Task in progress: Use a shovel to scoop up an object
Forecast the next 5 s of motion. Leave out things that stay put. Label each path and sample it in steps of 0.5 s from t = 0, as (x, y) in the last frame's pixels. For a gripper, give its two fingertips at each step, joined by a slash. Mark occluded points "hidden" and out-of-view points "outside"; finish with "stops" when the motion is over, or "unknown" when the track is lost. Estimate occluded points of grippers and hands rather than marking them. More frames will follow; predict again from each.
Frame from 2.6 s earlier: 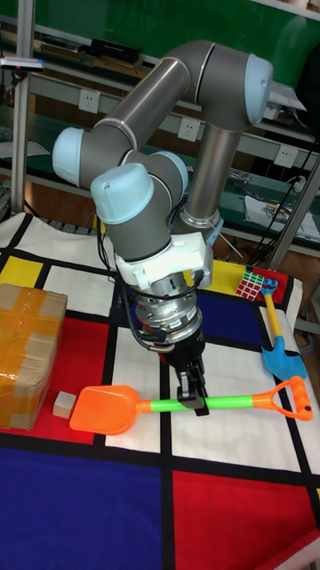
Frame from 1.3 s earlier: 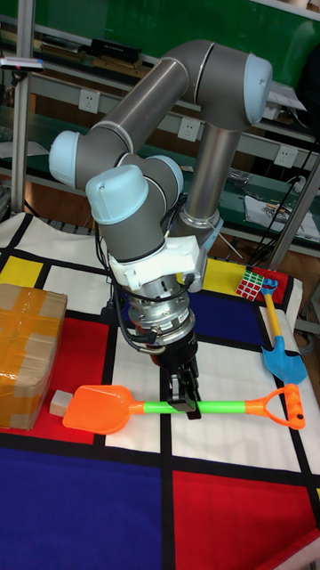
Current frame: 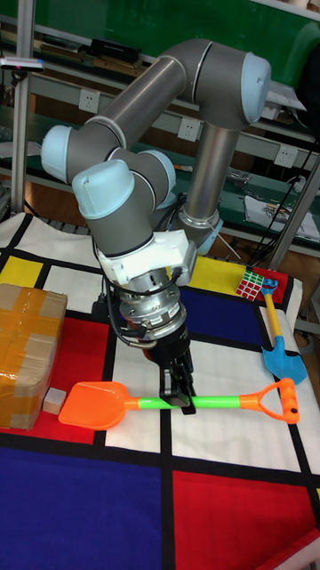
orange shovel with green shaft: (175, 404) (180, 402) (182, 401) (185, 400) (185, 399) (182, 400) (177, 400) (171, 401) (164, 402) (157, 404) (150, 406)
small wooden cube: (54, 401) (54, 401) (54, 401) (54, 401) (54, 401) (54, 401) (53, 401) (52, 401) (51, 401) (44, 401) (38, 401)
taped cardboard box: (24, 355) (24, 355) (24, 355) (24, 355) (24, 355) (24, 355) (24, 355) (23, 355) (23, 355) (21, 352) (18, 350)
black two-finger gripper: (182, 405)/(190, 412) (186, 403)/(194, 410) (189, 402)/(196, 409) (190, 401)/(198, 408) (191, 401)/(199, 408) (189, 401)/(196, 408) (183, 402)/(191, 408) (177, 402)/(185, 409) (171, 403)/(179, 410) (164, 405)/(172, 412) (158, 407)/(166, 414)

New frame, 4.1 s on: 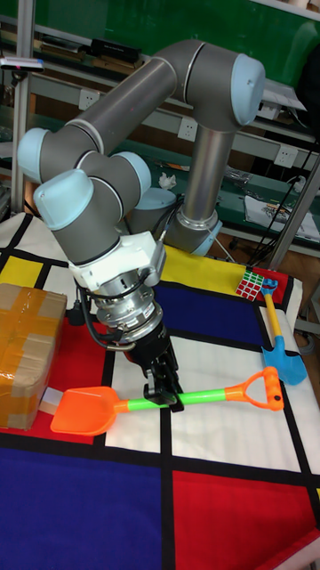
orange shovel with green shaft: (163, 402) (155, 405) (150, 406) (150, 407) (149, 407) (147, 407) (143, 408) (142, 409) (139, 409) stops
small wooden cube: (51, 401) (43, 401) (38, 401) (37, 402) (36, 402) (33, 402) (30, 402) (27, 402) (25, 402) (23, 402) (21, 403)
taped cardboard box: (23, 355) (20, 351) (18, 350) (18, 349) (17, 349) (17, 348) (15, 345) (15, 344) (14, 342) stops
black two-finger gripper: (170, 403)/(178, 410) (163, 406)/(170, 412) (158, 407)/(166, 414) (158, 408)/(165, 415) (157, 409)/(165, 415) (156, 409)/(163, 416) (152, 410)/(159, 417) (150, 411)/(158, 417) (149, 412)/(156, 418) stops

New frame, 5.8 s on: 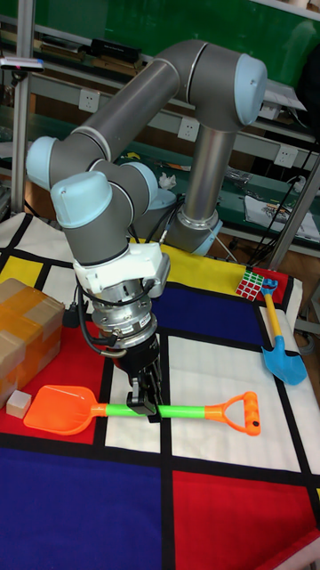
orange shovel with green shaft: (138, 411) (143, 409) (143, 410) (143, 410) (142, 410) (137, 408) (129, 405) (124, 407) (119, 409) (119, 411) (121, 412)
small wooden cube: (18, 404) (18, 404) (18, 404) (18, 404) (18, 404) (16, 404) (11, 403) (7, 405) (2, 408) stops
taped cardboard box: (13, 340) (13, 340) (13, 340) (13, 340) (13, 340) (12, 338) (12, 336) (11, 335) stops
black two-finger gripper: (149, 414)/(155, 420) (153, 412)/(159, 418) (153, 412)/(160, 419) (153, 413)/(160, 420) (152, 412)/(159, 419) (147, 410)/(154, 417) (140, 407)/(147, 414) (136, 409)/(142, 416) (131, 413)/(138, 420) (131, 414)/(138, 421) (131, 415)/(139, 422)

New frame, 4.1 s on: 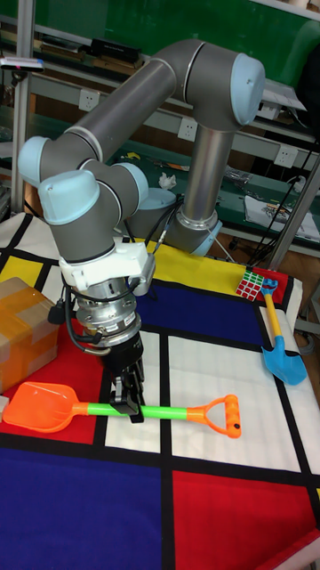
orange shovel with green shaft: (118, 410) (120, 411) (121, 412) (122, 414) (120, 416) (115, 416) (107, 414) (98, 410) (96, 409) stops
taped cardboard box: (10, 333) (10, 333) (10, 333) (10, 333) (10, 333) (10, 333) (9, 327) (6, 320) (6, 319) stops
black two-finger gripper: (130, 413)/(137, 420) (131, 414)/(138, 421) (131, 415)/(139, 422) (132, 417)/(139, 425) (129, 419)/(137, 427) (123, 420)/(130, 428) (114, 419)/(120, 426) (104, 417)/(110, 424) (102, 416)/(108, 423) stops

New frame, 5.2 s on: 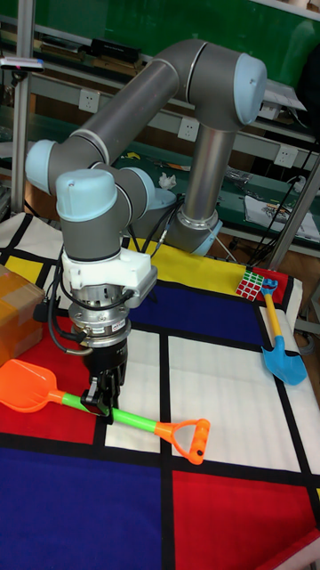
orange shovel with green shaft: (96, 407) (96, 407) (97, 405) (97, 402) (98, 399) (100, 395) (102, 392) (105, 391) (105, 376) (106, 373) (107, 373)
black two-finger gripper: (101, 414)/(106, 422) (102, 414)/(107, 421) (102, 412)/(108, 419) (102, 409)/(108, 417) (103, 406)/(109, 414) (106, 402)/(111, 409) (108, 399)/(113, 406) (110, 396)/(115, 404) (111, 380)/(116, 389) (112, 377)/(117, 386) (112, 377)/(117, 386)

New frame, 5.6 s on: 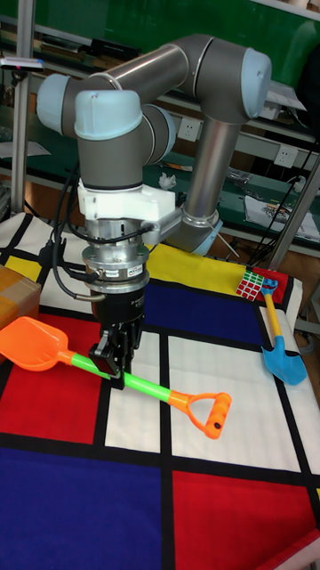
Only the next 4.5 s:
orange shovel with green shaft: (109, 373) (107, 372) (105, 372) (100, 370) (94, 368) (89, 366) (89, 365) (92, 364) (103, 368) (120, 377)
black two-finger gripper: (112, 377)/(118, 386) (110, 376)/(116, 386) (108, 376)/(114, 386) (104, 375)/(109, 384) (98, 372)/(103, 382) (94, 372)/(98, 382) (94, 371)/(99, 381) (98, 370)/(102, 380) (111, 375)/(114, 384) (130, 383)/(132, 393)

